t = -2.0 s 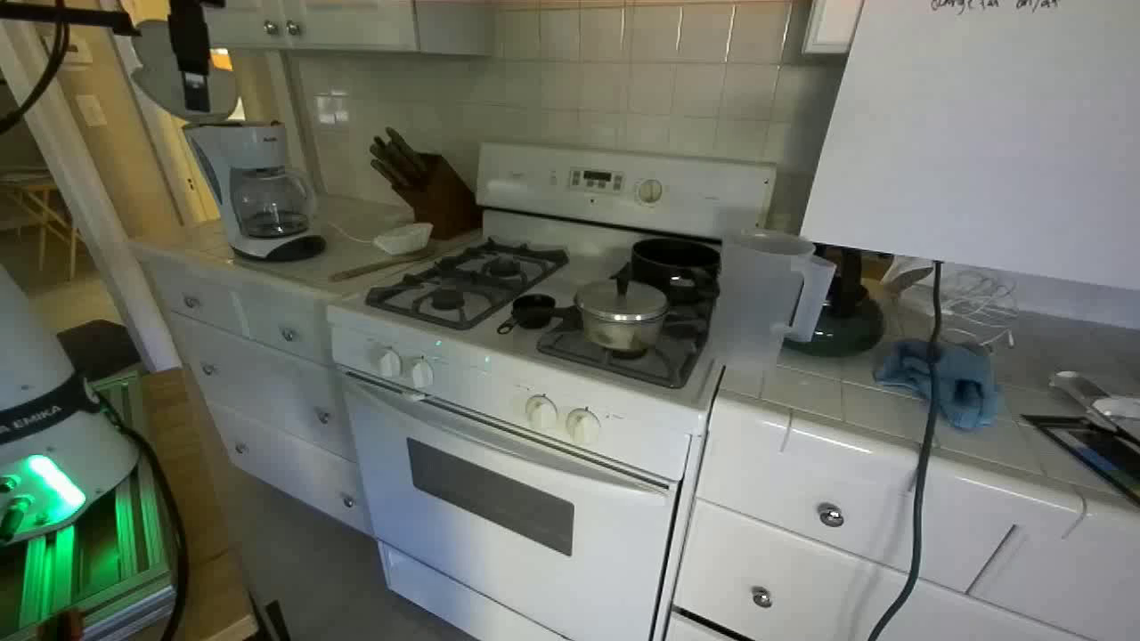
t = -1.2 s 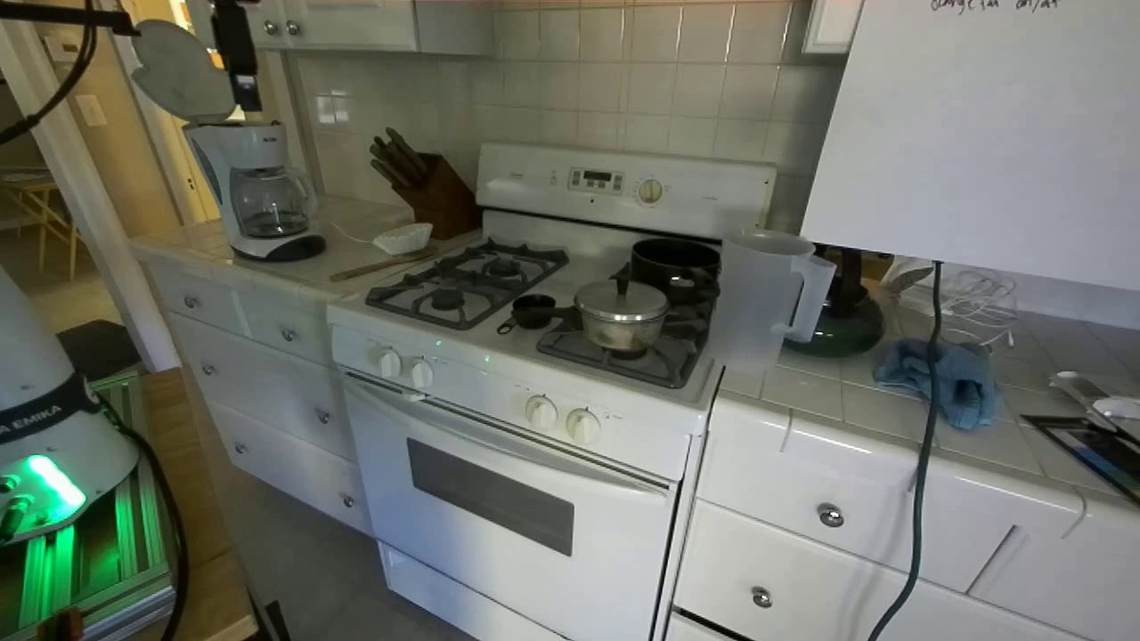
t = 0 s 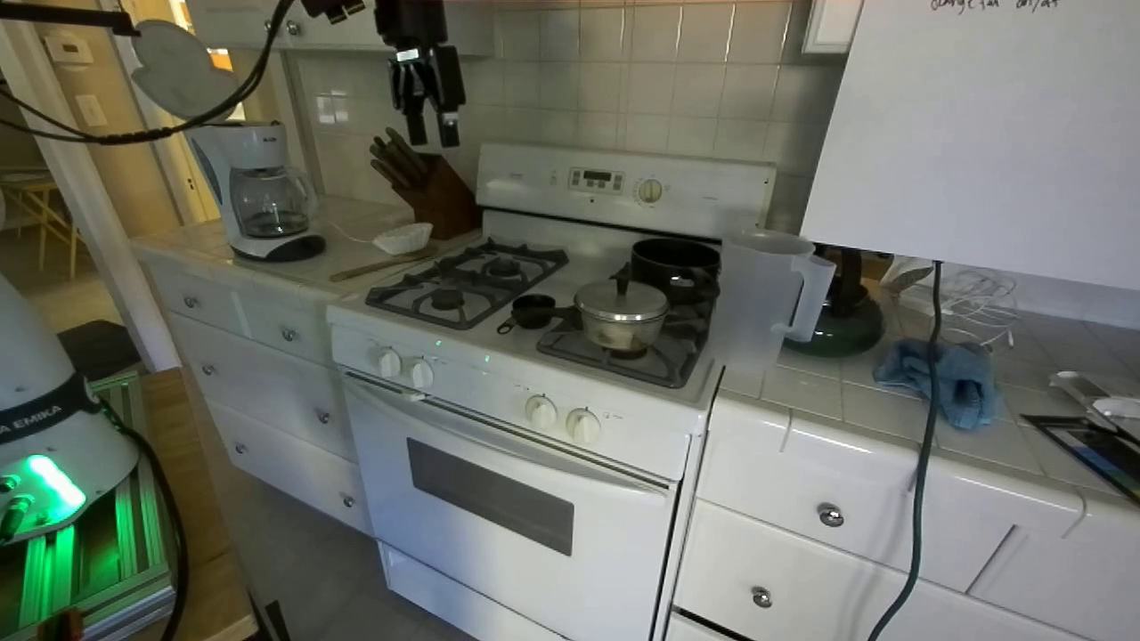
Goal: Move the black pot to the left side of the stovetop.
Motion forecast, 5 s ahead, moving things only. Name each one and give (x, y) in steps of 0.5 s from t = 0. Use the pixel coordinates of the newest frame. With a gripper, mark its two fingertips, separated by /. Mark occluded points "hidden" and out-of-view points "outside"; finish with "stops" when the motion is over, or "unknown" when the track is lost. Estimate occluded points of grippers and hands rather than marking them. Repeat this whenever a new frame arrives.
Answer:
translucent plastic pitcher: (766, 301) (766, 301) (766, 301) (766, 301) (766, 301) (766, 301) (766, 301) (767, 301) (775, 303) (783, 306) (788, 310)
gripper: (451, 146)/(423, 146) (505, 167)/(459, 164) (578, 204)/(523, 197) (586, 205)/(531, 198) (637, 188)/(582, 200) (680, 211)/(628, 233) (713, 234)/(664, 258) (718, 242)/(672, 266) (730, 256)/(684, 281) (738, 266)/(700, 288) (728, 276)/(709, 287)

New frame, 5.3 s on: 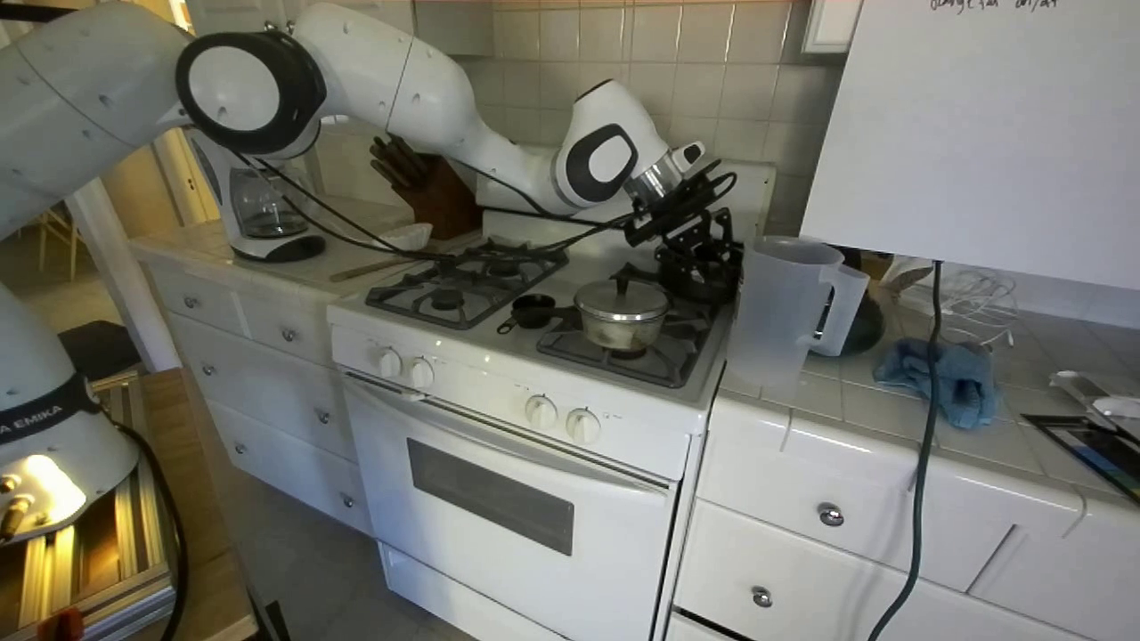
gripper: (728, 272)/(711, 281) (722, 241)/(707, 249) (719, 234)/(705, 242) (716, 236)/(700, 244) (707, 233)/(694, 240) (706, 211)/(695, 219) (691, 219)/(680, 229) (672, 207)/(665, 219) (663, 215)/(658, 227) (664, 181)/(658, 194) (653, 178)/(646, 190)

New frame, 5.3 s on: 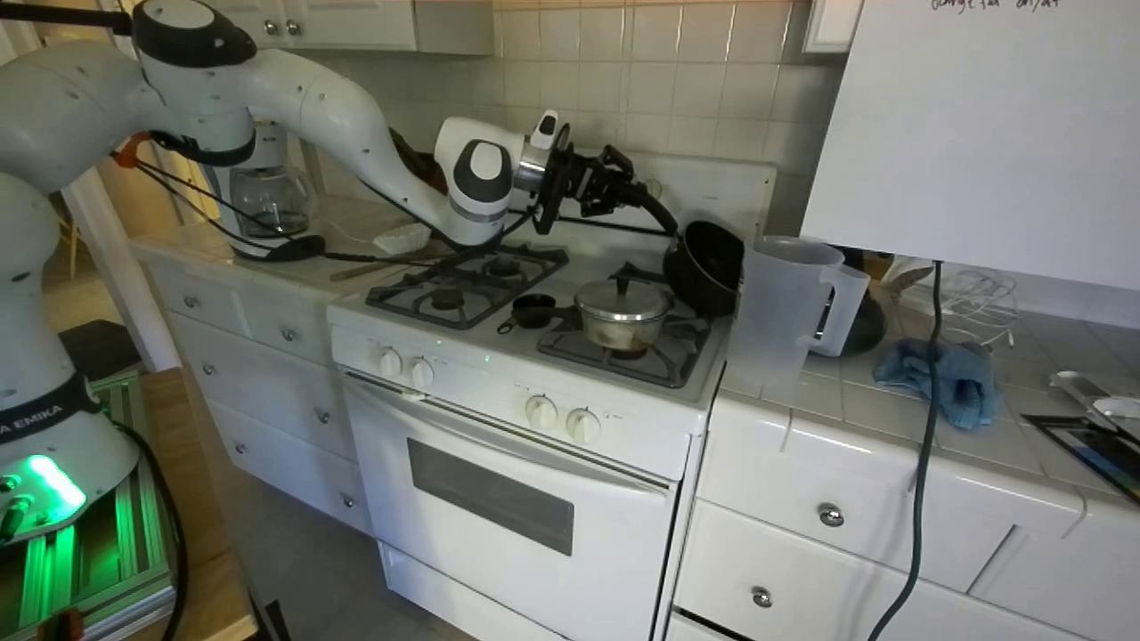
black pot: (702, 264) (680, 224) (637, 190) (614, 182) (587, 217) (538, 211) (514, 212) (498, 217) (492, 227) stops
gripper: (645, 189)/(639, 200) (611, 157)/(608, 171) (558, 133)/(557, 147) (532, 133)/(532, 148) (517, 170)/(516, 184) (462, 168)/(463, 182) (441, 167)/(442, 181) (428, 179)/(429, 192) (425, 190)/(425, 203) (427, 196)/(428, 209) (426, 189)/(426, 215)

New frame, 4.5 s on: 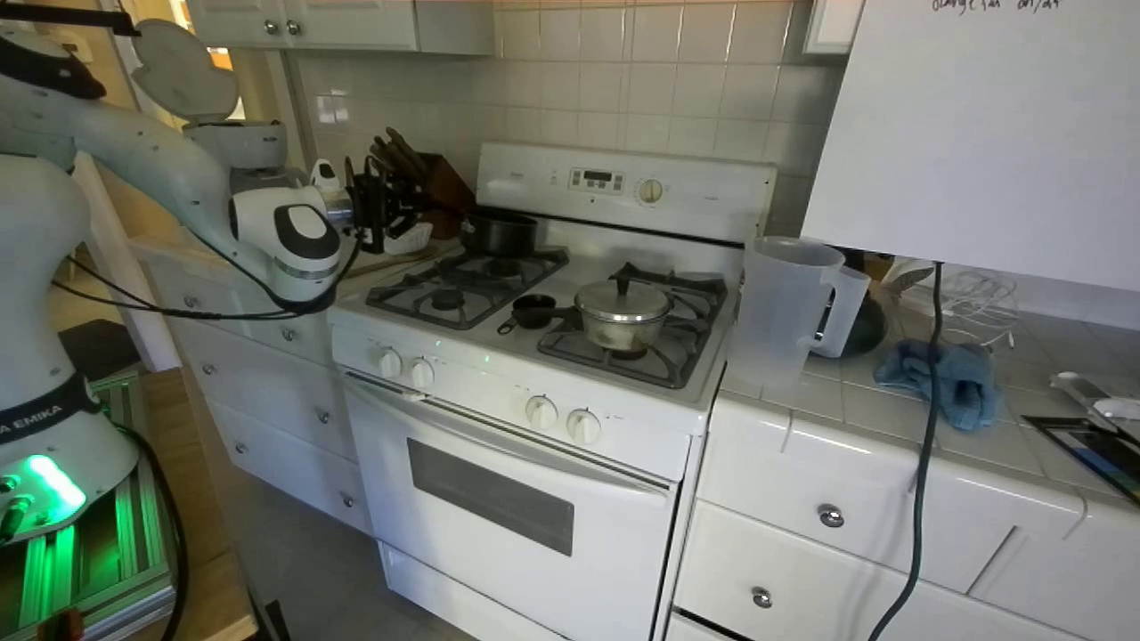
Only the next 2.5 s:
gripper: (427, 196)/(428, 209) (426, 188)/(426, 216) (423, 190)/(421, 231) (421, 209)/(413, 249) (412, 186)/(399, 225) (403, 156)/(382, 194)

